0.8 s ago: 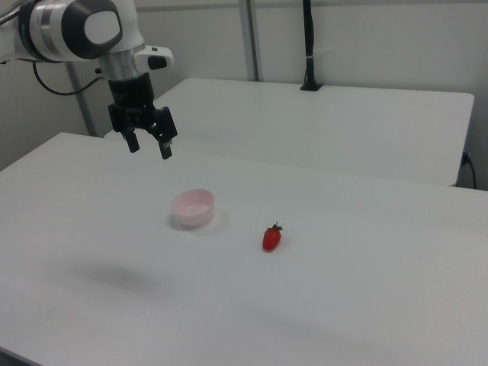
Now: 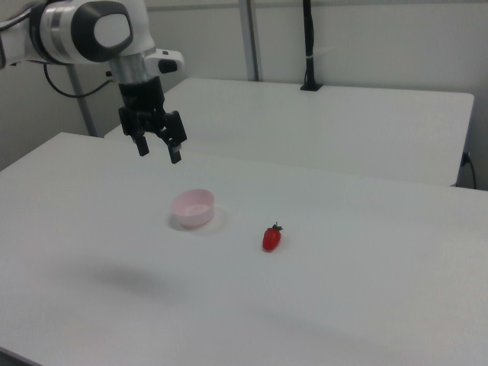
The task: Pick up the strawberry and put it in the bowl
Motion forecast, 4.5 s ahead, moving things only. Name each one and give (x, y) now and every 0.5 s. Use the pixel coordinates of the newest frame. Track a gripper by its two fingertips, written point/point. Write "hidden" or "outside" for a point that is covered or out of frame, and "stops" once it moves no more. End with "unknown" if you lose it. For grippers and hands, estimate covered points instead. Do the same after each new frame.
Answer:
red strawberry: (272, 238) (273, 238) (275, 239) (276, 239) (274, 232) (242, 209) (207, 195) (198, 205) (192, 210) (189, 211)
black robot gripper: (144, 155)/(176, 162) (184, 183)/(214, 191) (223, 211)/(253, 219) (262, 238)/(290, 247) (268, 230)/(286, 238) (238, 208)/(253, 215) (200, 190)/(218, 197) (183, 194)/(206, 200) (167, 180)/(194, 187) (152, 150)/(181, 157)

